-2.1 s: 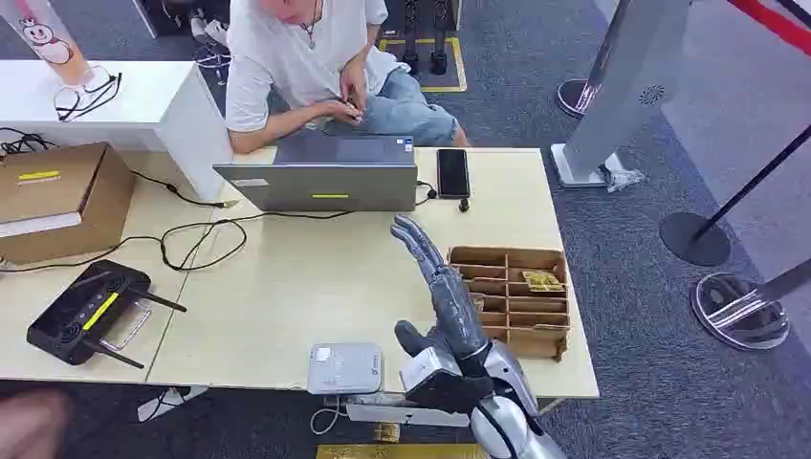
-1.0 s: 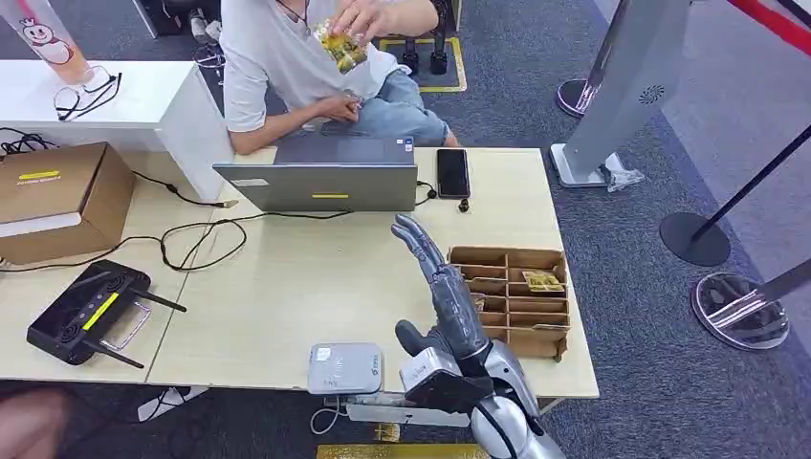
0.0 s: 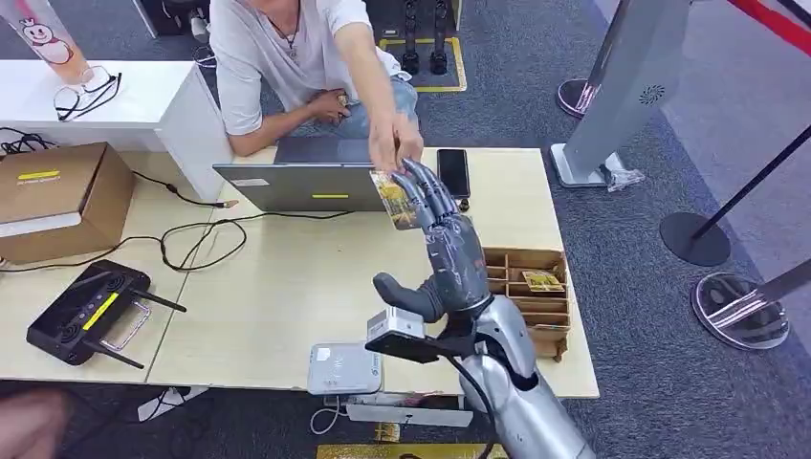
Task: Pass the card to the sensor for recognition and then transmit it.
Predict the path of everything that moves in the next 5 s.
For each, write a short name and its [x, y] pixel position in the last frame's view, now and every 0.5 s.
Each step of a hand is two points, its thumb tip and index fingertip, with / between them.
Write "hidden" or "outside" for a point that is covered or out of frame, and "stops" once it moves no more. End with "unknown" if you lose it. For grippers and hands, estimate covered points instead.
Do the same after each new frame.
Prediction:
yellow printed card: [397, 199] [386, 213] [376, 227] [368, 239] [369, 235] [372, 218] [375, 217] [370, 227] [349, 255] [341, 279] [333, 310]
robot hand: [379, 279]/[394, 175] [378, 272]/[388, 172] [377, 265]/[382, 169] [376, 260]/[377, 166] [377, 254]/[374, 174] [379, 224]/[374, 211] [376, 223]/[376, 209] [366, 233]/[366, 217] [346, 260]/[347, 238] [341, 280]/[339, 256] [340, 309]/[331, 282]
human hand on the right: [397, 165]/[384, 176] [386, 181]/[374, 193] [376, 197]/[364, 209] [368, 211]/[356, 222] [370, 210]/[359, 221] [376, 202]/[366, 211] [369, 172]/[361, 184] [351, 79]/[354, 94] [347, 92]/[357, 108] [366, 89]/[373, 107] [374, 81]/[384, 99]

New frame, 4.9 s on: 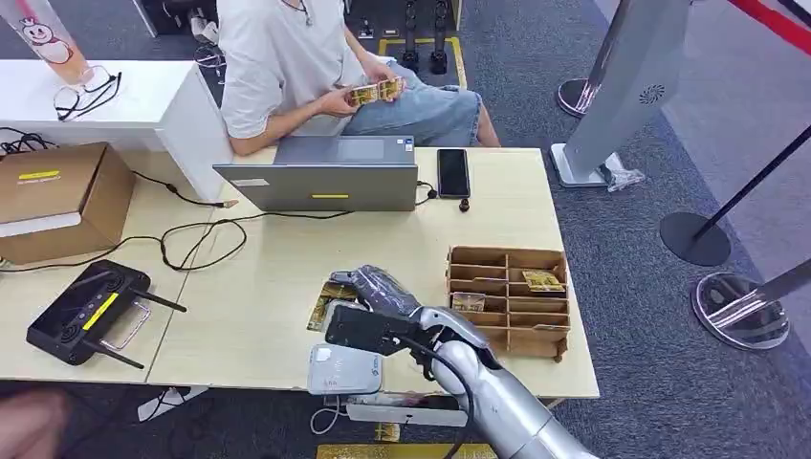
yellow printed card: [332, 306] [335, 330] [341, 347] [345, 357] [347, 362] [346, 356] [351, 347] stops
robot hand: [340, 304]/[331, 278] [342, 326]/[331, 301] [347, 342]/[335, 316] [351, 352]/[337, 326] [353, 357]/[340, 330] [354, 351]/[341, 324] [359, 346]/[349, 315] [362, 344]/[353, 314] stops
human hand on the right: [379, 80]/[389, 98] [354, 86]/[362, 103] [378, 71]/[392, 84] [372, 79]/[383, 94] [375, 79]/[388, 93] [365, 84]/[376, 98] [374, 75]/[389, 88] [368, 81]/[381, 96] [366, 84]/[379, 99] [379, 82]/[393, 96] [382, 80]/[396, 93]

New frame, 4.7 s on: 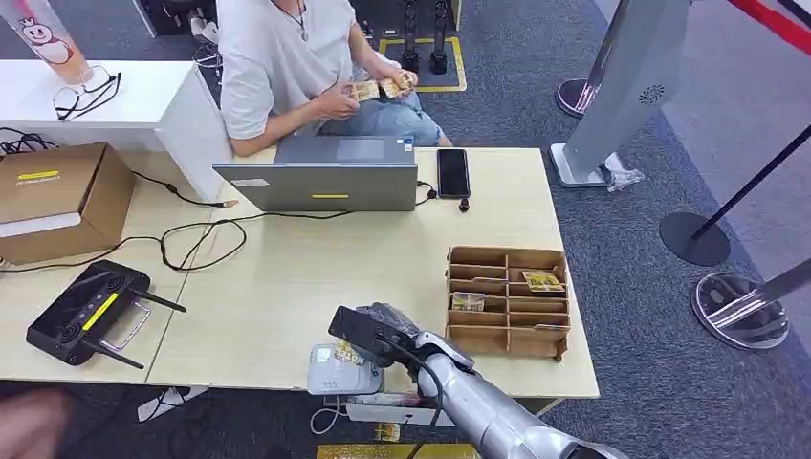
yellow printed card: [356, 344] [353, 341] [346, 333] [339, 322] [337, 308] [336, 292] [347, 263] [358, 234] [367, 211] [361, 216] [349, 193]
robot hand: [364, 342]/[355, 311] [361, 339]/[351, 309] [355, 330]/[345, 301] [348, 319]/[340, 291] [345, 305]/[338, 278] [343, 290]/[337, 265] [351, 265]/[346, 243] [358, 239]/[355, 222] [361, 219]/[360, 205] [351, 224]/[348, 209] [346, 232]/[336, 193]
human hand on the left: [350, 85]/[359, 105] [356, 84]/[361, 107] [356, 92]/[362, 112] [356, 96]/[360, 114] [358, 97]/[360, 115] [360, 101]/[361, 115] [357, 98]/[359, 113] [354, 94]/[357, 110] [350, 90]/[354, 107] stops
human hand on the right: [388, 80]/[403, 93] [378, 81]/[391, 93] [357, 89]/[368, 104] [347, 92]/[358, 110] [346, 93]/[359, 110] [345, 95]/[360, 112] [349, 84]/[358, 112] [353, 73]/[355, 112] [364, 89]/[355, 130] [388, 191]/[344, 212] [366, 175]/[323, 193]

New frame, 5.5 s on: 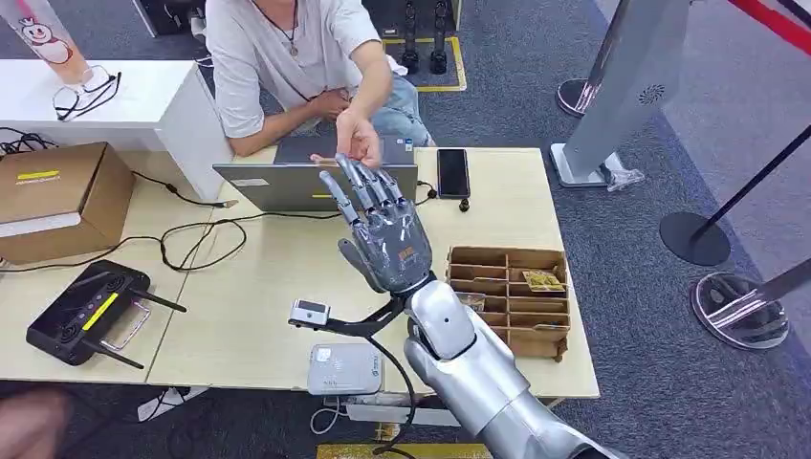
robot hand: [342, 243]/[323, 174] [342, 244]/[323, 173] [341, 245]/[323, 173] [346, 249]/[335, 174] [354, 254]/[350, 176] [373, 270]/[371, 195] [395, 281]/[392, 209] [418, 287]/[413, 216] [438, 293]/[430, 224] [455, 296]/[448, 228] [472, 299]/[467, 230]
human hand on the left: [347, 91]/[352, 106] [354, 91]/[359, 106] [360, 91]/[366, 105] [361, 91]/[367, 106] [360, 91]/[367, 108] [357, 90]/[367, 105] [358, 92]/[368, 107] [360, 91]/[370, 107] [361, 93]/[371, 110] stops
human hand on the right: [345, 152]/[314, 158] [348, 123]/[338, 133] [350, 93]/[362, 108] [351, 87]/[366, 102] [351, 87]/[366, 101] [351, 88]/[370, 103] [352, 90]/[373, 106] [353, 89]/[374, 107] [352, 91]/[372, 110] stops

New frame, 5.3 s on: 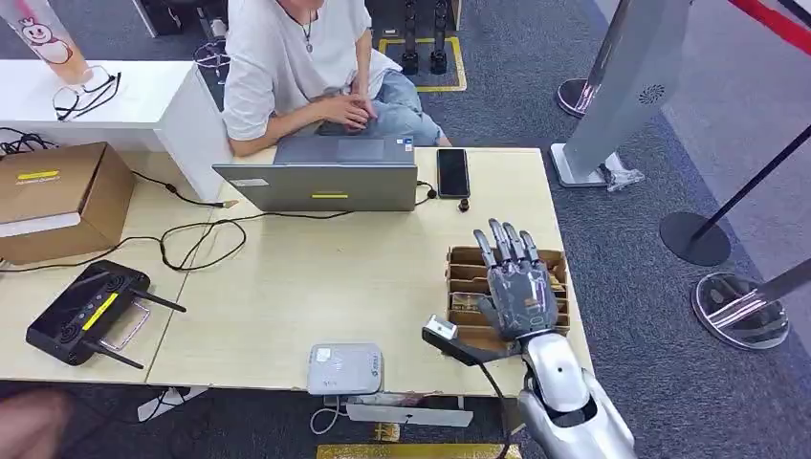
robot hand: [482, 301]/[478, 232] [487, 300]/[483, 231] [491, 297]/[487, 229] [489, 289]/[485, 233] [491, 282]/[489, 250] [492, 279]/[489, 256] [493, 280]/[490, 255] [498, 288]/[496, 257] [513, 310]/[512, 260] [526, 326]/[526, 255] [528, 312]/[527, 240]
human hand on the right: [354, 95]/[374, 115] [354, 95]/[375, 115] [355, 95]/[376, 114] [355, 95]/[376, 115] [355, 95]/[376, 115] [355, 95]/[374, 114] [356, 93]/[369, 110] [388, 95]/[397, 110] [448, 165]/[461, 180] [466, 265]/[485, 279] [470, 279]/[489, 288]

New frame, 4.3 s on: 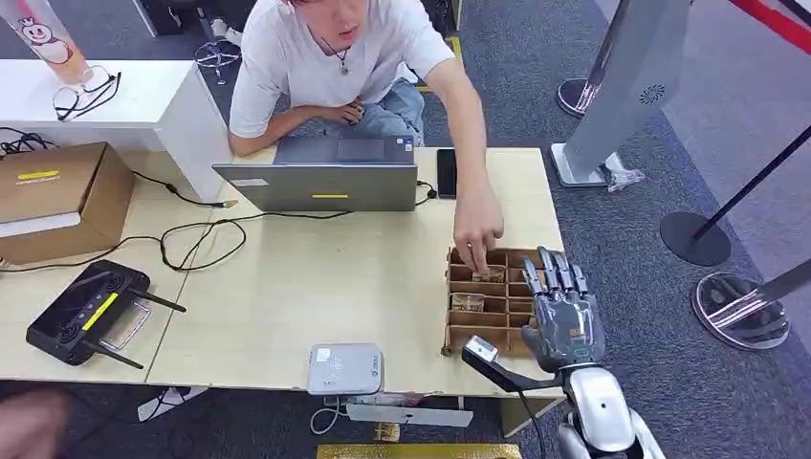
robot hand: [526, 331]/[526, 261] [527, 318]/[527, 246] [528, 304]/[527, 231] [528, 301]/[527, 229] [527, 298]/[527, 228] [528, 295]/[528, 223] [512, 308]/[507, 235] [499, 310]/[490, 238] [487, 311]/[473, 241] [484, 304]/[468, 236] [486, 298]/[471, 231]
human hand on the right: [465, 260]/[484, 275] [468, 273]/[487, 285] [471, 287]/[490, 294] [464, 263]/[485, 268] [456, 240]/[479, 241] [455, 241]/[475, 242] [445, 189]/[459, 184] [413, 160]/[424, 160] [380, 132]/[389, 135] [367, 120]/[375, 126] [367, 120]/[375, 126]

